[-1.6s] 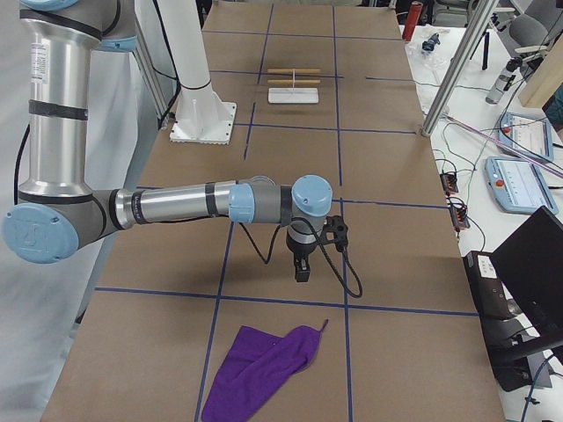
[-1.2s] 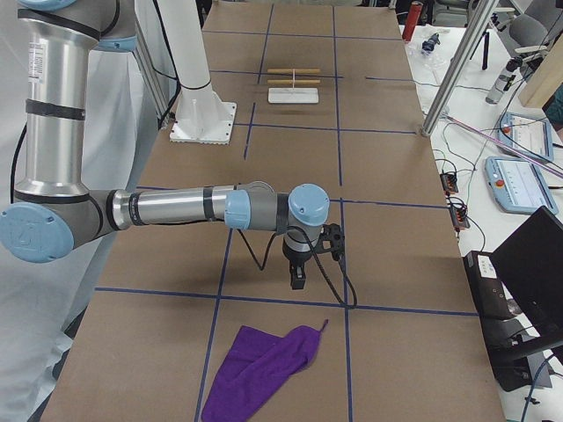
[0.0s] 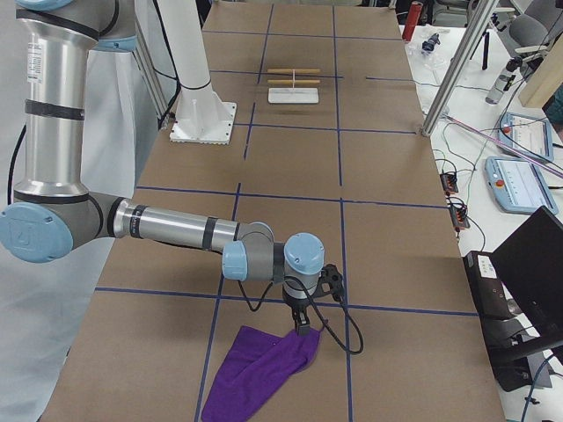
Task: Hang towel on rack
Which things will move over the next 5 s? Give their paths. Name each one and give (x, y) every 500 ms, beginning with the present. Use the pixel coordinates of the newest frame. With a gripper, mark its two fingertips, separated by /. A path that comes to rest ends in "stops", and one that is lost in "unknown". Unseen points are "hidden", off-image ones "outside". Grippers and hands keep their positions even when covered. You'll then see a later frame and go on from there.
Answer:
purple towel: (257, 369) (257, 369) (257, 369) (257, 369) (257, 369) (265, 360) (273, 351) (294, 309) (302, 224) (300, 155) (294, 116)
robot's left gripper: outside outside outside outside outside outside outside outside outside (335, 3)/(334, 4) (332, 29)/(337, 27)
robot's right gripper: (291, 298)/(299, 328) (289, 306)/(297, 335) (290, 314)/(298, 340) (287, 322)/(294, 347) (286, 325)/(292, 348) (285, 331)/(289, 348) (297, 327)/(297, 328) (315, 273)/(316, 274) (314, 196)/(314, 197) (306, 126)/(306, 127) (293, 88)/(294, 89)

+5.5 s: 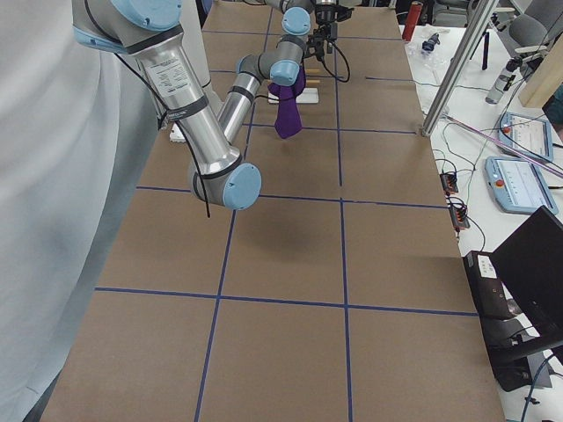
purple towel: (287, 99) (288, 99) (289, 99) (290, 99) (295, 103) (297, 101) (293, 89) (294, 78) (295, 72) (294, 79) (294, 86)
robot's left gripper: (318, 57)/(328, 54) (302, 67)/(315, 66) (295, 72)/(307, 71) (297, 76)/(303, 75) (299, 75)/(299, 75) (298, 71)/(299, 71) (299, 57)/(299, 57) (296, 50)/(296, 50) (299, 41)/(299, 41) (299, 43)/(301, 42) (305, 34)/(308, 35)
robot's right gripper: (289, 75)/(289, 76) (291, 73)/(291, 74) (291, 72)/(291, 73) (290, 71)/(291, 72) (290, 71)/(291, 73) (287, 72)/(291, 88) (295, 101)/(297, 123) (308, 129)/(305, 153) (313, 151)/(310, 175) (316, 174)/(314, 199) (324, 224)/(326, 251)

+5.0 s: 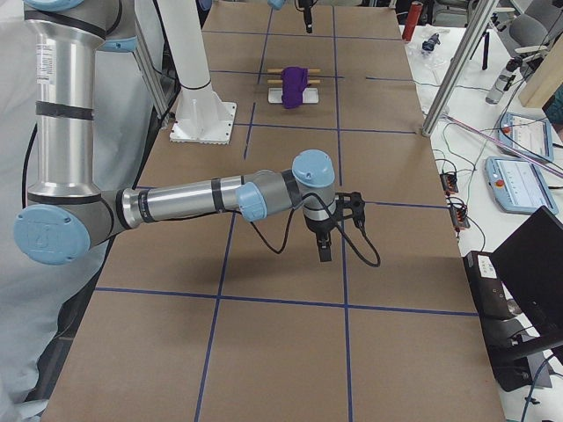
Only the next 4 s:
robot's left gripper: (307, 33)/(308, 34) (319, 7)/(313, 14) outside outside outside outside outside outside outside
robot's right gripper: (323, 228)/(326, 256) (308, 272)/(314, 303) (300, 293)/(308, 326) (306, 289)/(315, 323) (301, 290)/(308, 324) (300, 286)/(307, 319) (301, 277)/(309, 308) (300, 272)/(309, 303) (300, 273)/(308, 304)

